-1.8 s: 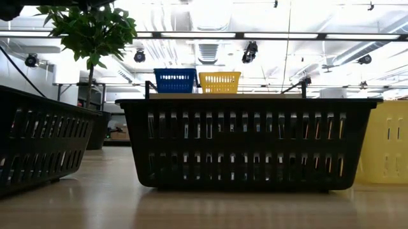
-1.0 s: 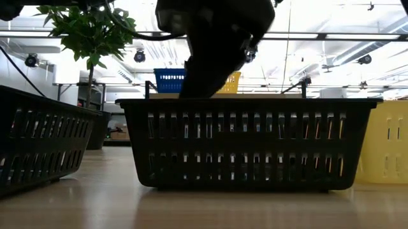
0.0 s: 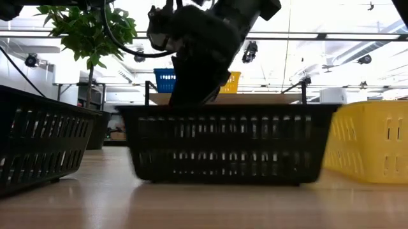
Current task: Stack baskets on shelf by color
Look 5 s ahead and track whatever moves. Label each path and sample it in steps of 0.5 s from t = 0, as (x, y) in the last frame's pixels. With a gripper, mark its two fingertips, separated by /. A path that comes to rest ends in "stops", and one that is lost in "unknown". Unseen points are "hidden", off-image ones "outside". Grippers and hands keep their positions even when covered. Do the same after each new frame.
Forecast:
black plastic basket: (227, 144) (205, 140) (205, 142) (205, 142) (205, 142) (205, 142) (220, 130) (225, 81) (230, 32) (247, 40) (263, 61)
right gripper: (172, 130)/(178, 131) (182, 127)/(187, 128) (189, 113)/(198, 112) (219, 112)/(233, 111) (249, 111)/(268, 110) (259, 141)/(273, 144) (249, 132)/(253, 134) (244, 72)/(248, 73) (239, 12)/(242, 12) (251, 24)/(254, 25) (265, 53)/(267, 55)

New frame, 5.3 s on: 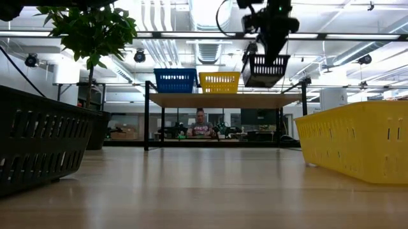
black plastic basket: (265, 71) (264, 81) stops
yellow plastic basket: (362, 141) (362, 141) (362, 141) (362, 141) (362, 141) (362, 141) (362, 141) (360, 130) (356, 116) (353, 101) (304, 56)
right gripper: (267, 64)/(269, 66) (267, 77)/(269, 79) (267, 82)/(269, 84) (265, 78)/(268, 80) (261, 56)/(263, 58) (278, 34)/(281, 36) (312, 16)/(316, 18) (339, 26)/(344, 27) (364, 45)/(370, 47) (389, 65)/(395, 67) (324, 32)/(328, 34)

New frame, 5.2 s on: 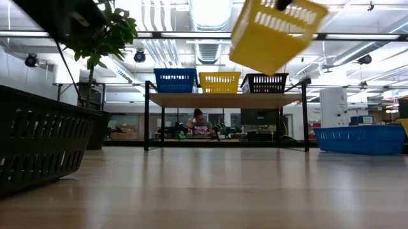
yellow plastic basket: (274, 31) (243, 25) (223, 37) (221, 55) (221, 59) (221, 66) (222, 71) (223, 73) (226, 78) stops
right gripper: (279, 8)/(282, 10) (240, 11)/(243, 13) (218, 27)/(221, 29) (215, 47)/(218, 49) (215, 52)/(218, 54) (214, 54)/(217, 56) (211, 51)/(214, 53) (214, 49)/(216, 51) (221, 48)/(223, 50) outside outside

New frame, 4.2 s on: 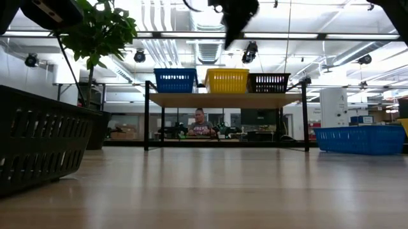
black plastic basket: (40, 140) (40, 140) (40, 140) (40, 140) (40, 140) (46, 134) (148, 18) (203, 18) (205, 27) (210, 28) (216, 25)
left gripper: outside outside outside outside outside outside outside (187, 6)/(185, 9) (195, 10)/(193, 12) (201, 8)/(199, 11) (206, 4)/(203, 6)

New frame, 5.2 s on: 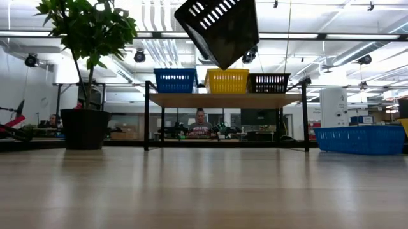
black plastic basket: (219, 24) (217, 17) (216, 9) (229, 12) (247, 29) (258, 58) (262, 71) (262, 74) (263, 77) (264, 80) (264, 81)
right gripper: outside outside outside outside (260, 17)/(263, 19) (267, 46)/(270, 48) (268, 59)/(271, 61) (267, 62)/(270, 64) (267, 50)/(271, 53) (268, 30)/(271, 32) (270, 14)/(273, 16)
left gripper: (208, 2)/(205, 4) outside outside outside outside outside outside outside outside outside (140, 15)/(137, 18)

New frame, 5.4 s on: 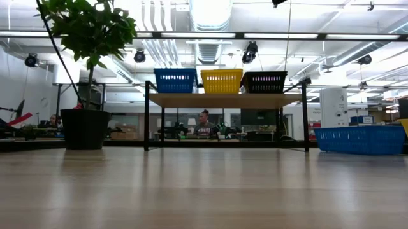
black plastic basket: hidden hidden hidden (54, 102) (143, 83) (180, 74) (188, 70) (185, 68) (183, 58) (191, 22) (225, 8)
right gripper: (274, 6)/(276, 8) (273, 11)/(276, 14) (273, 13)/(276, 16) (249, 20)/(252, 24) (211, 19)/(214, 24) (187, 25)/(191, 29) (184, 30)/(187, 35) (195, 33)/(198, 37) (207, 29)/(210, 32) (217, 3)/(221, 6) outside
left gripper: outside outside outside (69, 64)/(64, 67) (148, 53)/(144, 57) (183, 47)/(179, 50) (186, 39)/(183, 43) (174, 30)/(170, 34) (164, 23)/(159, 27) outside outside

